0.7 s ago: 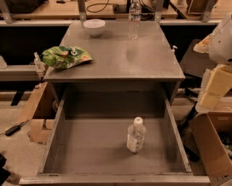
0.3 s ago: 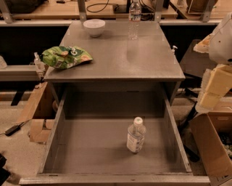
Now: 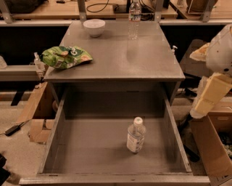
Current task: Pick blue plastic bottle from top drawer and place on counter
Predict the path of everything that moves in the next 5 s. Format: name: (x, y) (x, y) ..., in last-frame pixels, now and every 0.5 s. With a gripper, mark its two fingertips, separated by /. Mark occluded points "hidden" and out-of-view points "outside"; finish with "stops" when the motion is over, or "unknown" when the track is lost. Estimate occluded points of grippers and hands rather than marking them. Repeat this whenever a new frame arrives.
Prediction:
clear plastic bottle with white cap and blue-white label: (136, 137) (136, 137) (136, 137) (136, 137) (136, 137) (136, 137) (136, 137) (134, 134) (133, 133) (132, 129) (129, 104)
white robot gripper with yellow fingers: (191, 56)/(193, 115) (176, 74)/(174, 127) (168, 88)/(164, 138) (163, 97)/(158, 146) (154, 102)/(150, 149) (143, 107)/(140, 153) (136, 111)/(134, 157) (128, 119)/(128, 149) (127, 123)/(127, 145) (127, 121)/(126, 140) (122, 96)/(120, 115)

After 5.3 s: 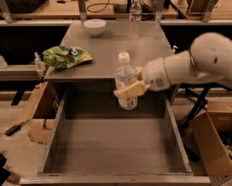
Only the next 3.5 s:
clear plastic bottle with white cap and blue-white label: (126, 82) (120, 47) (117, 29) (128, 33) (139, 36) (146, 39) (147, 40) (148, 41)
white robot gripper with yellow fingers: (117, 76)/(115, 93) (111, 42)/(108, 56) (108, 26)/(105, 37) (119, 29)/(116, 40) (130, 32)/(127, 42) (138, 35)/(135, 44) (139, 36)/(136, 45) (140, 37)/(137, 46)

